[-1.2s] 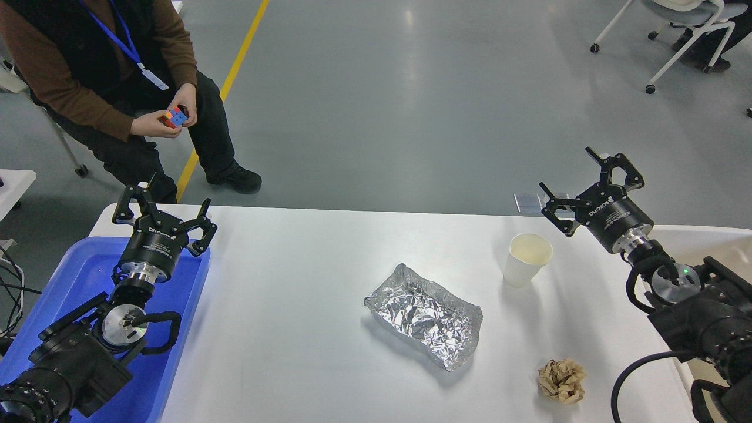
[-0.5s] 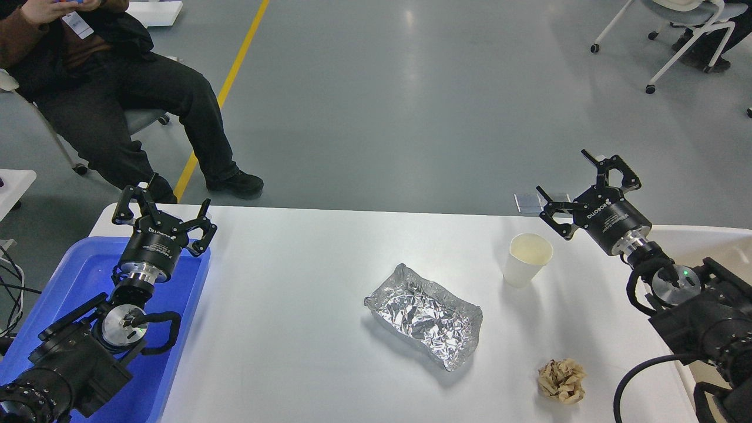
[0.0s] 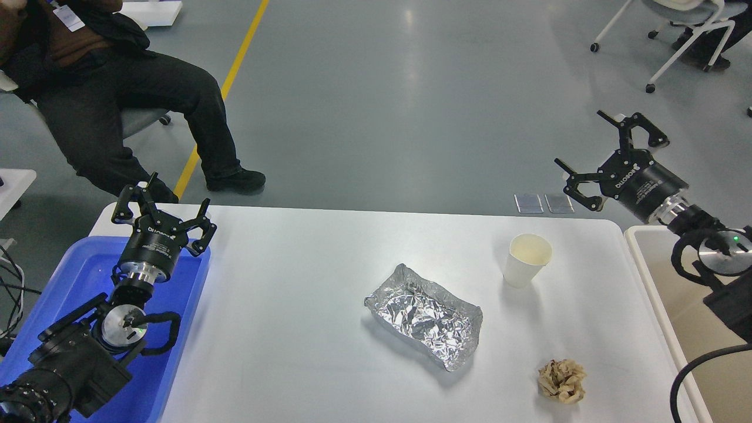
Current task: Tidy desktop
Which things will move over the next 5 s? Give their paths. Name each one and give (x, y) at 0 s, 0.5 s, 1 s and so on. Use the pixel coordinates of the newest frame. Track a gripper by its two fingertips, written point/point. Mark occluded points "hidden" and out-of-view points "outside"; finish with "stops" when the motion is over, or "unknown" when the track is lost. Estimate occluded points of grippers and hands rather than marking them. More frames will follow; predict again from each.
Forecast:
white paper cup: (526, 260) (526, 260) (526, 260) (526, 260) (526, 260) (526, 260) (525, 260) (524, 260) (523, 260) (549, 228) (598, 177)
robot's right gripper: (597, 102)/(556, 146) (549, 92)/(537, 147) (503, 177)/(534, 201) (515, 208)/(554, 215) (515, 225)/(555, 228) (510, 232)/(549, 234) (508, 235)/(540, 235) (523, 238)/(523, 238) (526, 242)/(526, 242) (539, 207)/(539, 207) (590, 146)/(590, 146)

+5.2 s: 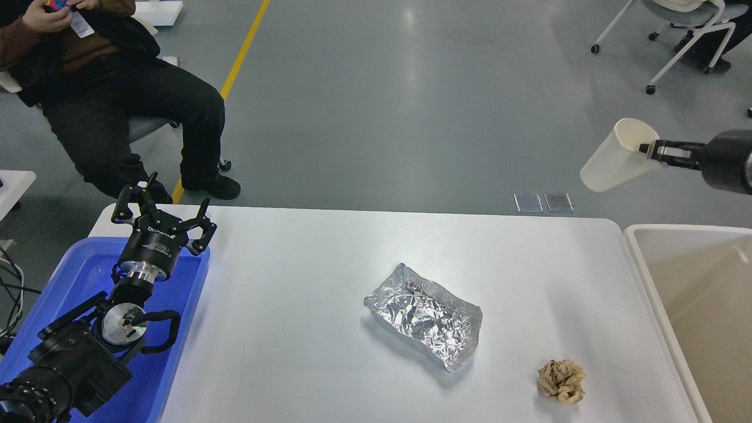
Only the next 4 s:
white paper cup: (619, 155) (719, 200) (749, 266) hidden (750, 336) hidden hidden hidden hidden
robot's right gripper: (625, 133)/(625, 133) outside outside outside outside outside outside (663, 116)/(614, 153) (542, 112)/(496, 145)

